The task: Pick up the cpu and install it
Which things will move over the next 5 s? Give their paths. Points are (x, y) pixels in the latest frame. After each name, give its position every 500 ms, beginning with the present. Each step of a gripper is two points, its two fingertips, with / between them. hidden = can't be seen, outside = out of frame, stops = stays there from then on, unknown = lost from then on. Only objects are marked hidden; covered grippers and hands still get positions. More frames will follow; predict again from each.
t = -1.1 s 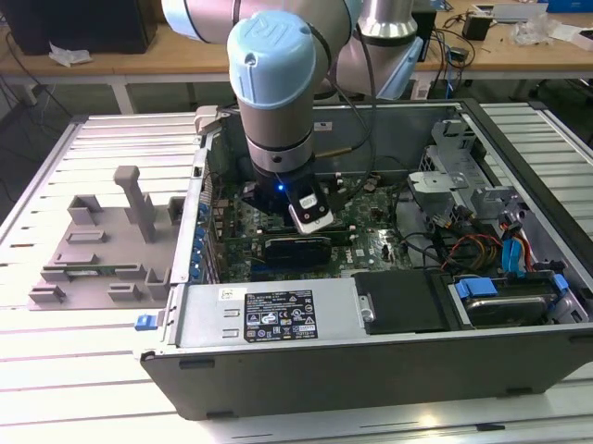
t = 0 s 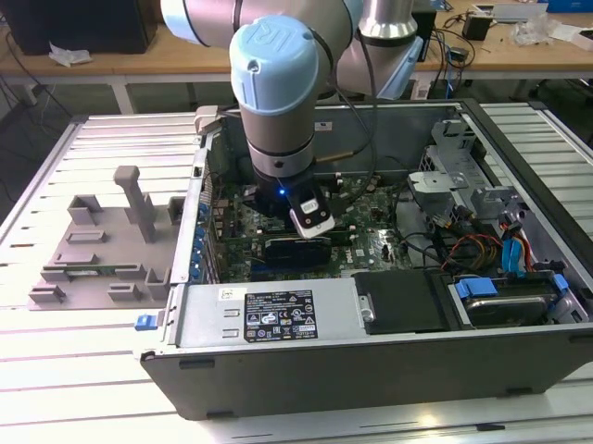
gripper: (291, 224)/(290, 224) (292, 226)/(291, 226) (291, 226)/(290, 226) (287, 223)/(287, 223) (287, 222)/(286, 222) (287, 222)/(286, 222) (287, 222)/(286, 222) (287, 219)/(286, 219) (289, 225)/(288, 225) (291, 217)/(291, 217) (297, 213)/(296, 213)

